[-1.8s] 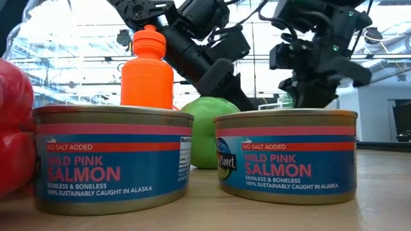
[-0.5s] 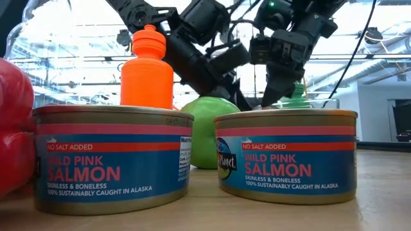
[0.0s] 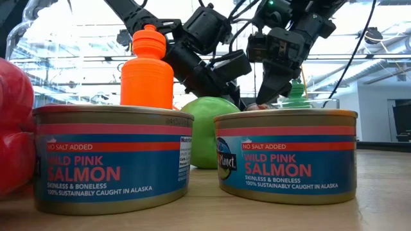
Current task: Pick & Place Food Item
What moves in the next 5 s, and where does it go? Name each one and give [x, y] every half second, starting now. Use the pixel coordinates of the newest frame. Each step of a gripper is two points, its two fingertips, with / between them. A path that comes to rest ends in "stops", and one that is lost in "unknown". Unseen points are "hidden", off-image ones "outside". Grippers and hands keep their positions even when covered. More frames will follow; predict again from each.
round metal food can: [256, 120] [259, 117] [249, 77] [238, 36] [208, 24] [180, 17] [148, 25] [111, 44] [96, 57] [93, 79] [94, 93]
orange water bottle: [147, 98] [145, 97] [141, 97] [136, 96] stops
robot's left gripper: [257, 121]/[258, 132] [257, 113]/[257, 121] [246, 97]/[247, 104] [235, 36]/[237, 39] [191, 16]/[193, 18] [183, 14]/[185, 16] [124, 22]/[129, 25] [93, 47]/[95, 51] [95, 54]/[93, 59] [97, 74]/[91, 79] [98, 90]/[92, 95]
robot's right gripper: [256, 103]/[256, 103] [256, 101]/[256, 101] [249, 85]/[249, 89] [264, 58]/[263, 64] [266, 74]/[264, 78] [270, 83]/[270, 84] [272, 87]/[272, 87] [272, 87]/[272, 87] [272, 87]/[272, 87] [274, 90]/[274, 91] [267, 50]/[267, 50]

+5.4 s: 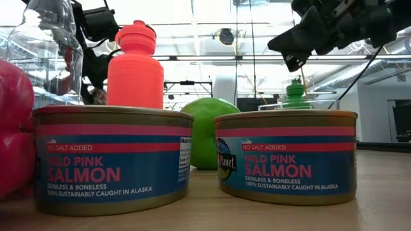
round metal food can: [94, 103] [96, 111] hidden hidden hidden hidden hidden hidden hidden hidden hidden
robot's left gripper: [103, 97]/[96, 102] [114, 103]/[105, 109] [122, 112]/[113, 118] [119, 123]/[107, 130] [120, 122]/[101, 134] [111, 120]/[91, 129] [93, 116]/[74, 122] [109, 108]/[100, 113] [122, 110]/[122, 110] [108, 122]/[108, 122] [92, 124]/[92, 124]

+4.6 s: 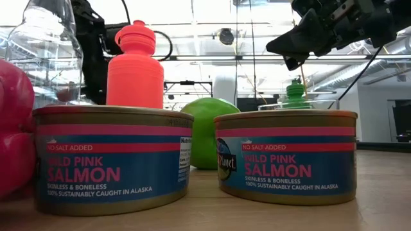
robot's left gripper: [100, 124]/[100, 124] [95, 123]/[95, 123] [107, 118]/[107, 118] [94, 110]/[93, 110] [112, 119]/[112, 119] [127, 121]/[127, 121] [115, 122]/[114, 122] [124, 107]/[123, 107] [122, 116]/[122, 116] [127, 104]/[127, 104] [122, 58]/[122, 58]

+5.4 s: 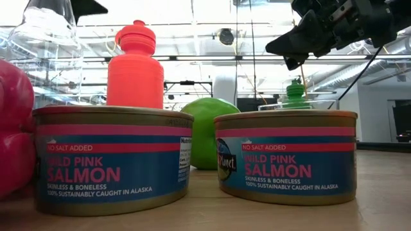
robot's left gripper: [108, 9]/[108, 9] [99, 27]/[99, 27] [102, 61]/[102, 61] [104, 82]/[104, 82] stops
robot's right gripper: [266, 46]/[266, 46] [266, 45]/[266, 45] [266, 45]/[266, 45] [264, 48]/[264, 48] [270, 69]/[270, 69] [265, 84]/[265, 84] [267, 121]/[267, 121] [263, 87]/[263, 87] [242, 52]/[243, 62] [245, 91]/[249, 99] [237, 112]/[248, 120]

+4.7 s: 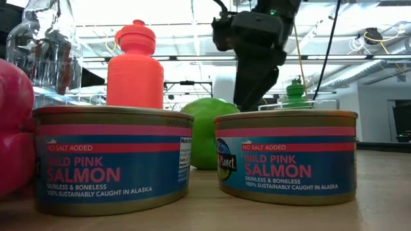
yellow mango: hidden hidden hidden [363, 141] [360, 141] [352, 141] [348, 141] [343, 139] hidden hidden hidden
robot's right gripper: [239, 102]/[246, 110] [235, 121]/[248, 127] [264, 155]/[271, 152] [268, 121]/[263, 124] [325, 91]/[335, 91] [351, 124]/[367, 114] [359, 147]/[370, 135] [332, 138]/[348, 129] [292, 124]/[297, 131] [286, 119]/[282, 123] [254, 96]/[240, 91]

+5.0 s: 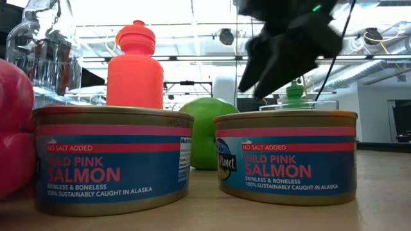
yellow mango: hidden hidden hidden [221, 51] [197, 82] [181, 100] hidden hidden hidden hidden hidden
robot's right gripper: [254, 96]/[240, 91] [269, 155]/[252, 148] [257, 127]/[248, 125] [208, 40]/[212, 43] [186, 81]/[192, 82] [176, 111]/[181, 110] [176, 123]/[182, 122] [178, 126]/[184, 126] [177, 80]/[183, 84] outside [290, 50]/[290, 50]

